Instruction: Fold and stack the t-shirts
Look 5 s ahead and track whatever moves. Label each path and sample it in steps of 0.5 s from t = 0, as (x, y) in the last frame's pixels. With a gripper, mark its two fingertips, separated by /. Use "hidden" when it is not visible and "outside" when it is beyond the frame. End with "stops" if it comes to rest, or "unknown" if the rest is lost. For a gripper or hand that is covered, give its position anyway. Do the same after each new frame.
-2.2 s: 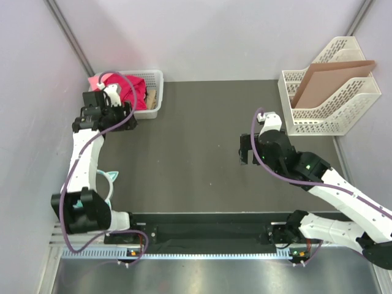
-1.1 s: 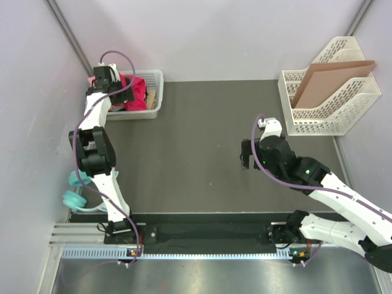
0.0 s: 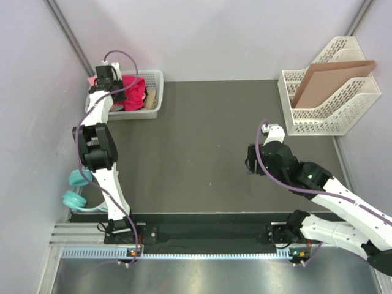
red t-shirt: (127, 92) (141, 100) (180, 132) (202, 164) (209, 178) (209, 178) (208, 174) (204, 159) (202, 150) stops
robot's left gripper: (123, 98)/(123, 98) (131, 61)/(131, 61) (175, 131)/(175, 131) (187, 143)/(200, 157) (177, 168)/(190, 180) (189, 172)/(200, 185) (195, 176)/(201, 184) (201, 158)/(201, 158) (210, 103)/(210, 103) (203, 111)/(203, 111) (200, 115)/(200, 115)
robot's right gripper: (247, 161)/(263, 159) (246, 161)/(263, 159) (261, 152)/(277, 151) (260, 154)/(277, 153) (239, 163)/(256, 160) (236, 172)/(251, 169) (237, 171)/(252, 169) (245, 172)/(253, 171) (247, 173)/(255, 172) (221, 182)/(238, 176) (202, 212)/(217, 197)

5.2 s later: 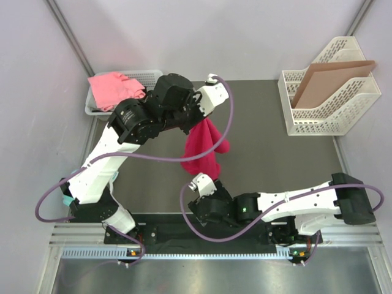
red t-shirt: (204, 148) (204, 148) (204, 151) (195, 153) (184, 181) (204, 183) (211, 171) (214, 159) stops
robot's left gripper: (200, 116)/(200, 116) (200, 114)/(200, 114) (200, 114)/(200, 114) (179, 109)/(179, 109) (141, 128)/(141, 128) (158, 172)/(158, 172) (166, 142)/(166, 142) (167, 136)/(167, 136) (158, 119)/(171, 130) (157, 151)/(169, 162) (164, 160)/(173, 169)
robot's right gripper: (198, 210)/(213, 195) (200, 199)/(215, 189) (215, 190)/(220, 188) (222, 176)/(222, 175) (235, 203)/(235, 203) (269, 170)/(270, 170) (276, 166)/(276, 166) (275, 133)/(275, 133) (268, 124)/(269, 124) (260, 121)/(277, 123) (257, 139)/(272, 140)

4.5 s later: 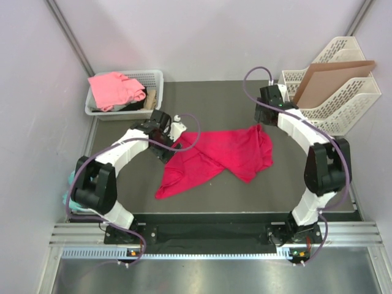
red t-shirt: (214, 157) (214, 157) (214, 157) (213, 157) (213, 157) (218, 155) (225, 152) (216, 193) (215, 186) stops
robot's left gripper: (157, 149)/(169, 161) (163, 160)/(173, 168) (172, 167)/(172, 167) (169, 158)/(169, 158) (165, 156)/(165, 156) (154, 129)/(154, 129) (108, 115)/(108, 115) (139, 152)/(139, 152) (152, 150)/(155, 153) (140, 134)/(152, 150) (148, 169)/(158, 186)
robot's right gripper: (260, 121)/(277, 123) (258, 138)/(273, 140) (256, 156)/(268, 157) (249, 165)/(265, 165) (255, 169)/(255, 169) (266, 141)/(266, 141) (319, 139)/(320, 139) (298, 140)/(298, 140) (277, 136)/(277, 136) (266, 131)/(284, 134) (276, 137)/(293, 141)

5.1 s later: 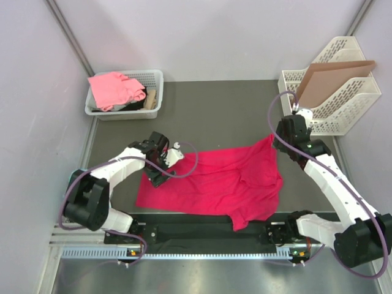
robot's left gripper: (149, 170)/(159, 185) (156, 171)/(160, 178) (155, 173)/(157, 177) (156, 175)/(156, 175) (155, 174)/(155, 174) (155, 173)/(155, 173) (154, 171)/(154, 171) (151, 176)/(152, 177) (151, 177)/(151, 178) (149, 174)/(153, 180) (150, 174)/(155, 181)
robot's right gripper: (278, 142)/(293, 146) (278, 152)/(288, 154) (279, 154)/(287, 156) (266, 165)/(278, 168) (264, 176)/(274, 179) (269, 179)/(281, 184) (271, 179)/(276, 182) (270, 178)/(278, 181) (270, 178)/(275, 180) stops

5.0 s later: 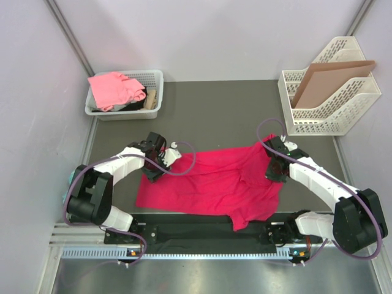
red t-shirt: (214, 183) (214, 183) (214, 183) (213, 176) (217, 155) (234, 165) (211, 178) (202, 166) (199, 161) (198, 165) (198, 173)
robot's left gripper: (150, 174)/(155, 181) (154, 175)/(156, 178) (154, 168)/(154, 168) (136, 141)/(136, 141) (88, 101)/(88, 101) (92, 129)/(92, 129) (132, 145)/(132, 145) (130, 117)/(130, 117) (131, 114)/(131, 114) (130, 124)/(130, 124) (128, 138)/(128, 138)
robot's right gripper: (272, 179)/(272, 179) (270, 178)/(270, 178) (271, 173)/(271, 173) (288, 129)/(288, 129) (362, 104)/(362, 104) (367, 108)/(367, 108) (290, 112)/(290, 112) (274, 108)/(274, 108) (274, 97)/(274, 97) (275, 116)/(275, 116) (273, 139)/(273, 139)

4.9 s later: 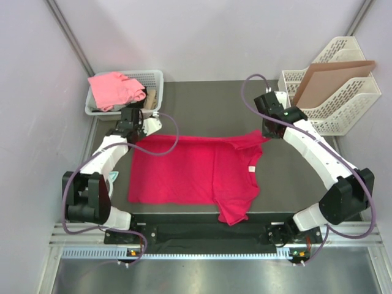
red t-shirt: (198, 173) (198, 176) (198, 176) (198, 176) (198, 176) (199, 176) (200, 175) (205, 172) (208, 167) stops
robot's left gripper: (128, 136)/(128, 136) (129, 158)/(130, 160) (123, 140)/(133, 155) (137, 141)/(147, 153) (139, 146)/(148, 156) (139, 146)/(148, 157) (144, 138)/(154, 148) (149, 128)/(158, 138) (151, 120)/(160, 130) (137, 111)/(149, 124) (132, 171)/(141, 185)
robot's right gripper: (273, 134)/(273, 134) (267, 166)/(272, 166) (250, 146)/(270, 147) (237, 151)/(253, 151) (241, 150)/(255, 152) (250, 152)/(263, 155) (253, 151)/(265, 155) (259, 145)/(270, 148) (261, 134)/(271, 137) (265, 123)/(282, 125) (256, 184)/(273, 184)

